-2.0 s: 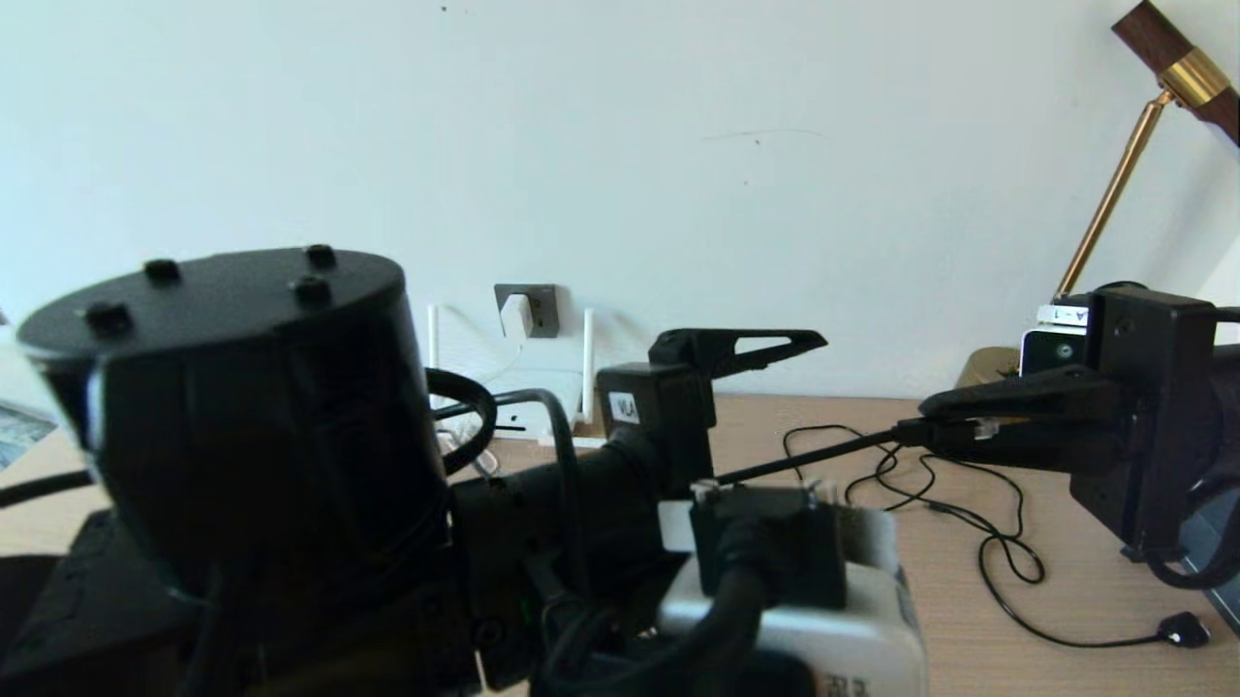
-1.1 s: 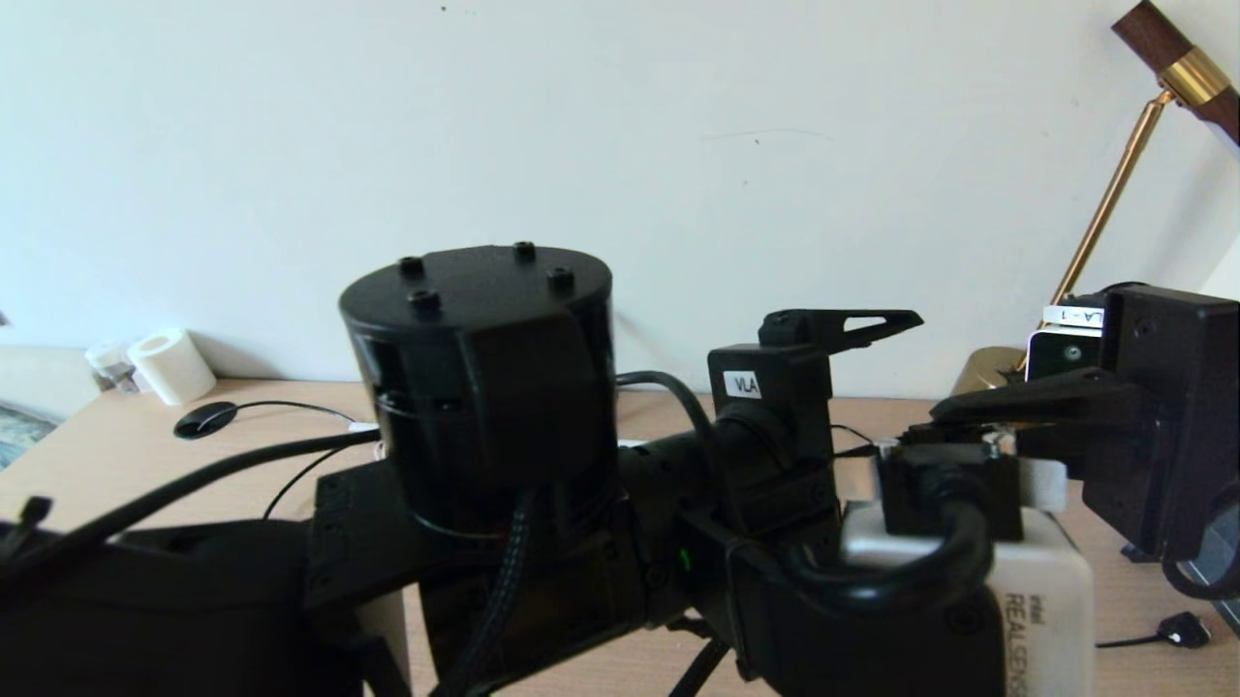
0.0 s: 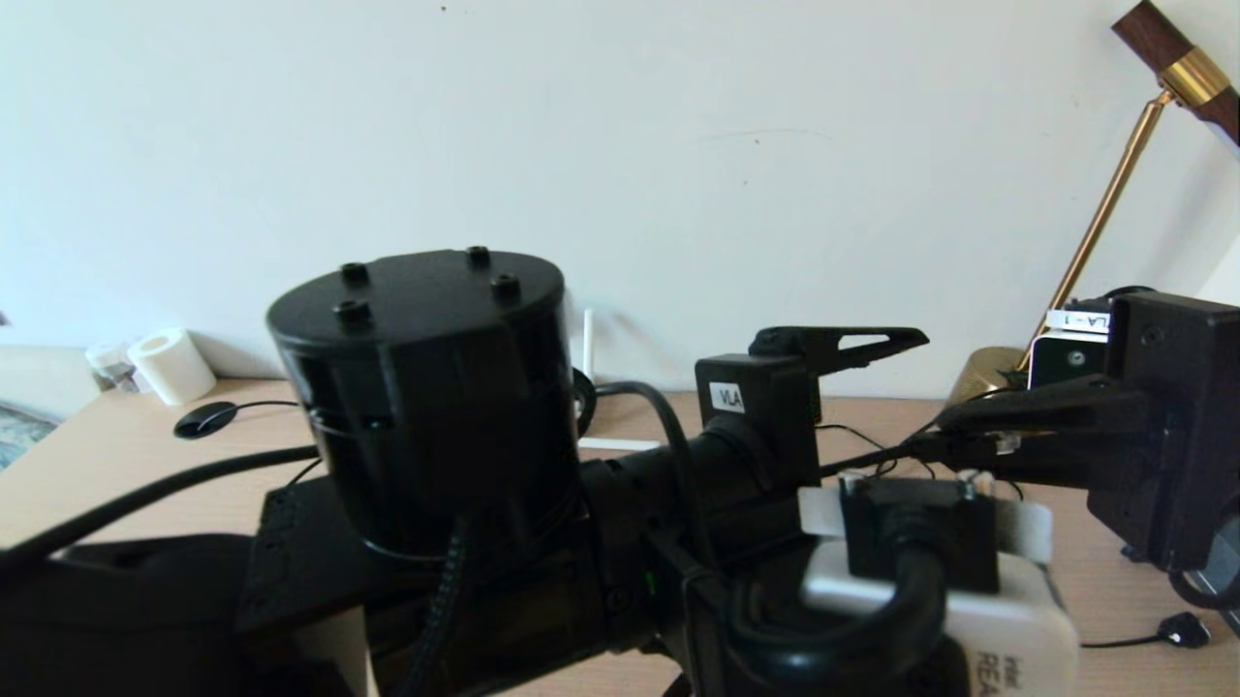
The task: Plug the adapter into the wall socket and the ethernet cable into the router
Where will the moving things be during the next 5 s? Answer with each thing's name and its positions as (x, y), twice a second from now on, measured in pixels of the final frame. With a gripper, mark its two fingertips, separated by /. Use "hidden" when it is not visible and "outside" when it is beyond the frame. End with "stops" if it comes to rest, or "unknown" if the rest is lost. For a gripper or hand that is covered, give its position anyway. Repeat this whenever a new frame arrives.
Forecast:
black ethernet cable: (639, 552) (639, 552) (639, 552) (618, 543) (466, 431) (401, 471) (378, 507) (351, 527) (329, 530) (337, 530) (347, 530)
left gripper: (928, 339)/(932, 542) (961, 433)/(963, 464) (997, 445)/(997, 462) (968, 435)/(969, 453) (689, 280)/(702, 304) (520, 296)/(527, 309) (496, 399)/(500, 410) (451, 435)/(459, 443) (451, 459)/(461, 465) (462, 473)/(472, 479) (471, 478)/(481, 484)
right gripper: (936, 416)/(940, 457) (934, 418)/(938, 459) (932, 403)/(941, 481) (959, 379)/(968, 504) (1053, 480)/(1051, 493) (1178, 666)/(1180, 680) outside outside outside outside outside

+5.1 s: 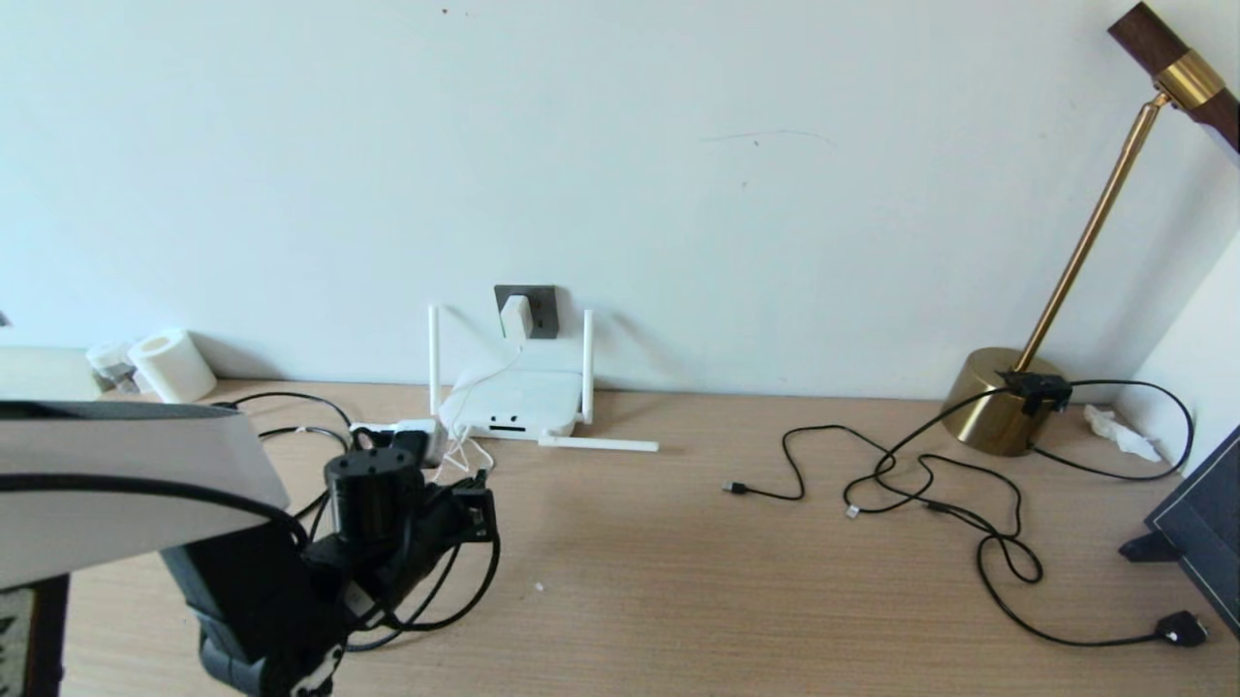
black ethernet cable: (349, 530) (357, 523) (361, 517) (367, 518) (375, 522) (383, 526) stops
left gripper: (473, 478)/(482, 484) (487, 471)/(496, 477) (493, 464)/(502, 469) (494, 463)/(504, 469) (494, 467)/(504, 474) (494, 470)/(504, 478) (531, 470)/(539, 478) (554, 466)/(572, 479) (551, 480)/(592, 512) (544, 495)/(597, 542) (545, 506)/(596, 550)

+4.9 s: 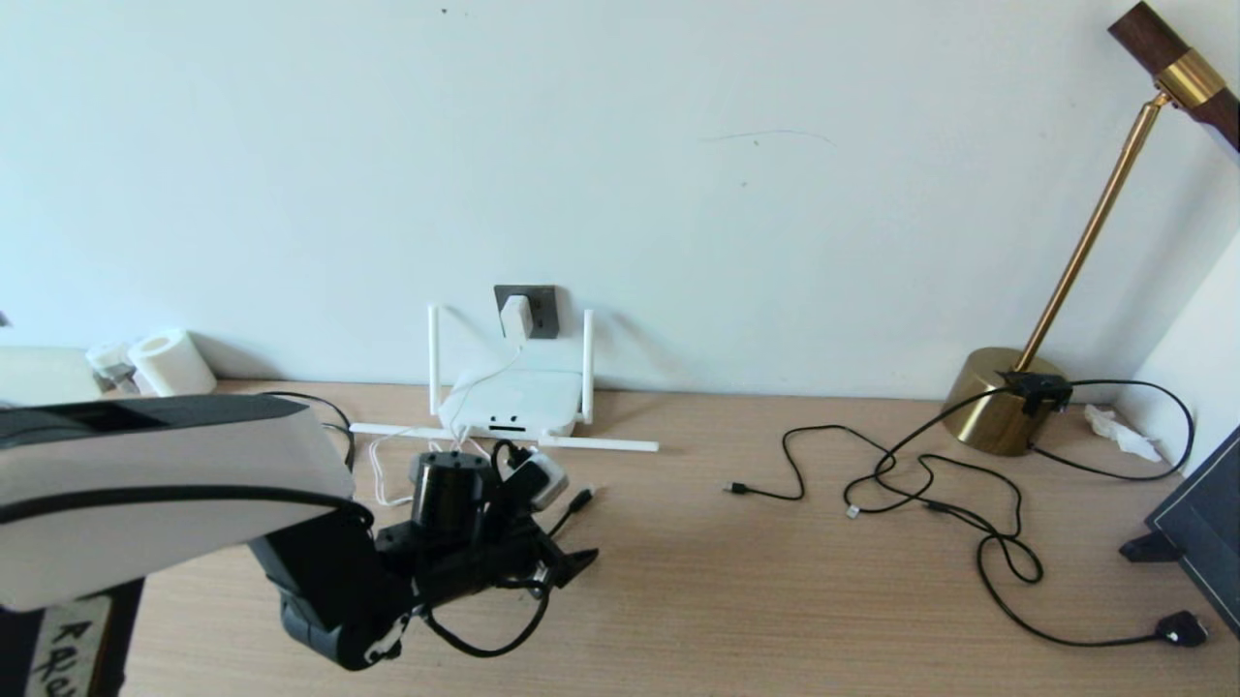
black ethernet cable: (384, 527) (395, 530) (394, 532) (379, 532) (367, 534) (359, 534) (351, 530) (349, 523) (370, 506) (391, 489) (424, 475)
left gripper: (542, 503)/(599, 552) (565, 521)/(579, 536) (564, 529)/(570, 537) (544, 517)/(545, 526) (520, 496)/(520, 503) (513, 481)/(513, 489) (503, 470)/(505, 478) (490, 466)/(492, 472) (528, 441)/(531, 450) (567, 417)/(570, 428) (619, 404)/(623, 418)

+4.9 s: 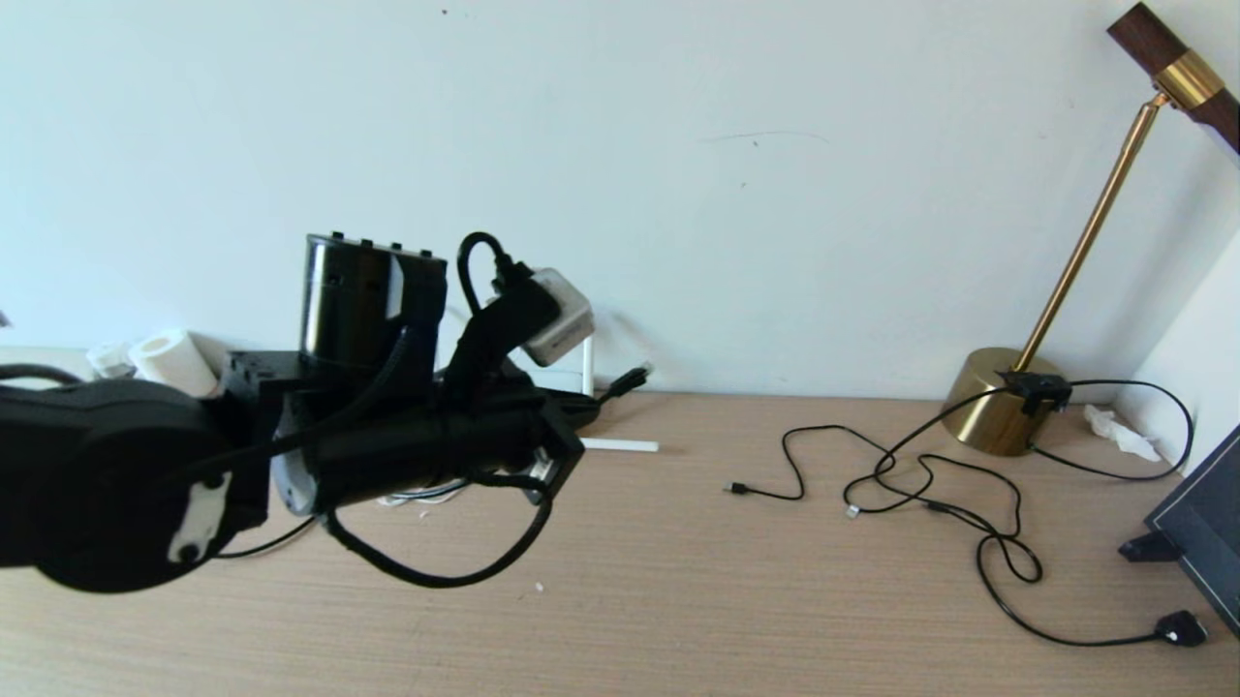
black ethernet cable: (407, 476) (472, 473) (549, 492) (602, 493) (620, 500) (604, 530) (559, 565) (473, 559) (463, 558) stops
left gripper: (595, 399)/(599, 412) (686, 418)/(689, 433) (789, 467)/(791, 482) (857, 481)/(859, 495) (877, 490)/(879, 504) (878, 479)/(885, 523) (874, 456)/(889, 548) (833, 470)/(852, 618) (662, 554)/(674, 669) (605, 594)/(611, 689) (598, 614)/(599, 695)
right gripper: outside (1023, 457)/(1009, 470) (995, 490)/(1025, 508) (974, 517)/(1037, 552) (969, 516)/(1018, 542) (970, 519)/(994, 535) (971, 526)/(973, 536) (971, 536)/(973, 545) (996, 601)/(995, 611) (1016, 641)/(1014, 650) (1031, 667)/(1029, 676)

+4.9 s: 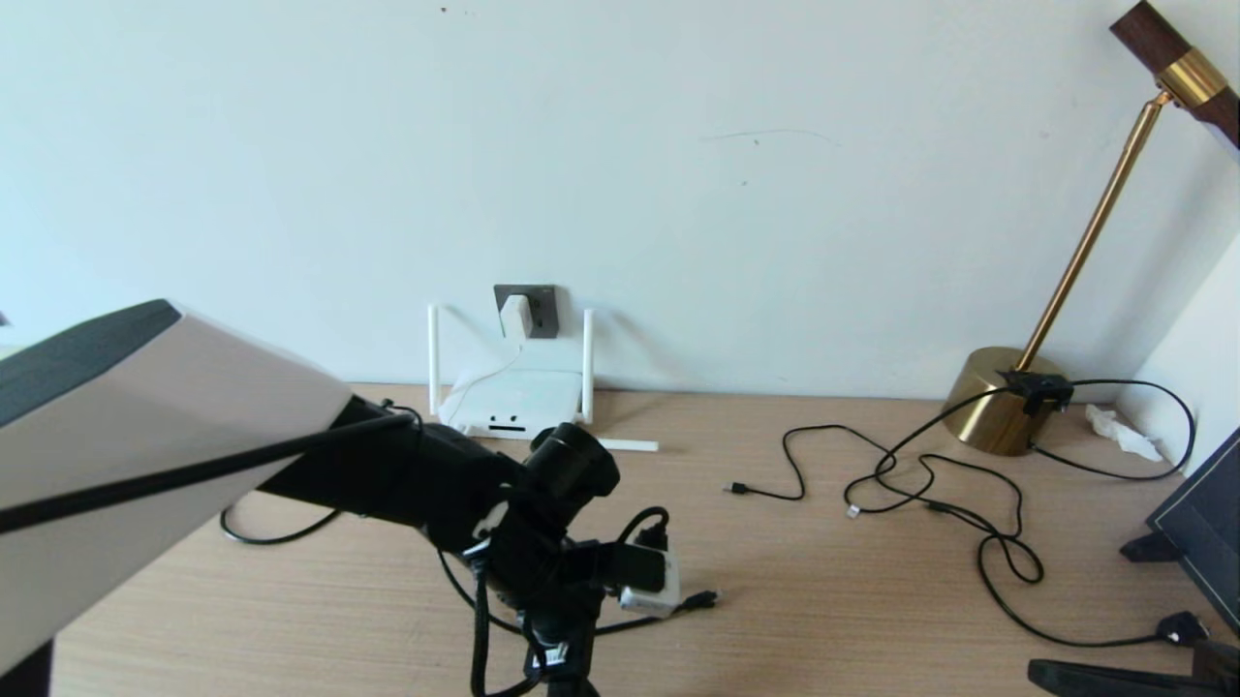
black ethernet cable: (461, 558) (461, 558) (461, 558) (461, 558) (461, 558) (472, 548) (492, 522) (551, 489) (596, 503) (632, 516) (641, 522)
left gripper: (595, 614)/(595, 695) (618, 614)/(624, 695) (629, 604)/(642, 689) (633, 602)/(648, 668) (638, 611)/(649, 641) (642, 607)/(648, 619) (668, 564)/(673, 576) (773, 489)/(775, 503) (805, 509)/(807, 523) (828, 533)/(832, 548) (844, 536)/(848, 550)
right gripper: (1031, 666)/(1029, 676) (1031, 670)/(1029, 680) (1028, 674)/(1026, 684) (1026, 676)/(1024, 685) (1026, 675)/(1024, 685) (1024, 667)/(1022, 676) (1002, 617)/(1007, 628) (967, 547)/(1017, 562) (967, 537)/(998, 546) stops

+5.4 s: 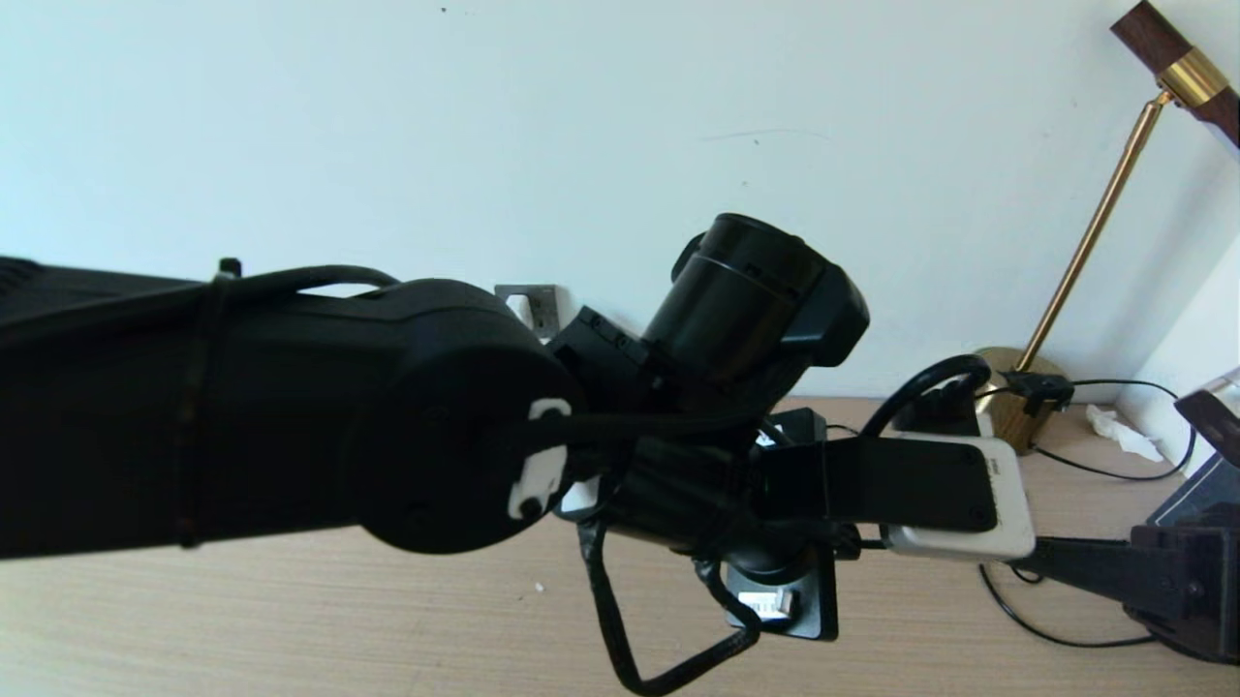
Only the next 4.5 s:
black ethernet cable: (649, 527) (656, 531) (659, 532) (660, 523) (651, 500) (637, 490) (624, 488) stops
left gripper: (856, 538)/(860, 552) (871, 548)/(873, 565) (874, 542)/(878, 571) (902, 463)/(920, 577) (936, 347)/(974, 525) (935, 318)/(963, 518) (921, 299)/(942, 505) (919, 284)/(942, 491) (935, 289)/(952, 497) (947, 299)/(959, 508)
right gripper: (959, 542)/(996, 554) (962, 546)/(986, 555) (968, 547)/(975, 556) (973, 515)/(979, 527) (973, 433)/(977, 453) (968, 384)/(969, 417) (955, 381)/(956, 420) (952, 391)/(954, 430) stops

